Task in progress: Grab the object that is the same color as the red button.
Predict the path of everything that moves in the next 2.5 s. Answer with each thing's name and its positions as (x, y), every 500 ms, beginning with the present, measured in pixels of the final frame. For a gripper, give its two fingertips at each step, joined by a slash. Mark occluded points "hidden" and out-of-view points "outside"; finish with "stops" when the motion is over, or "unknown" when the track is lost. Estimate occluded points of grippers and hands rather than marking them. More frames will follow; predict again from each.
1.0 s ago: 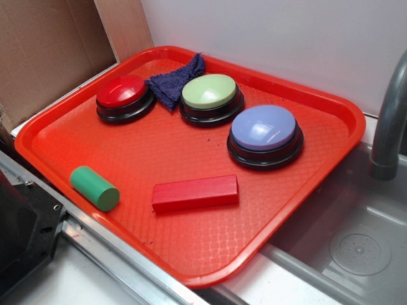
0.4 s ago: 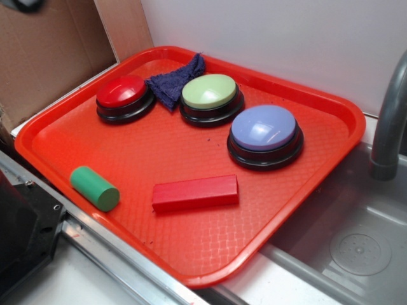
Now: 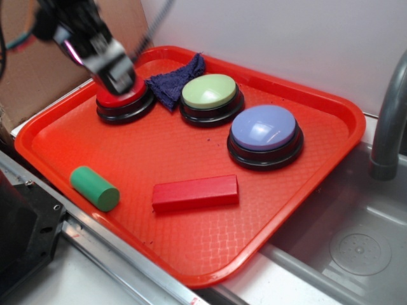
red rectangular block: (195, 194) (195, 194) (195, 194) (178, 178) (160, 163) (112, 105)
robot's right gripper: (99, 61)/(128, 82) (163, 125)/(187, 154) (197, 165)/(214, 198) (213, 184)/(230, 222) (200, 174)/(215, 199) (132, 95)/(155, 110)

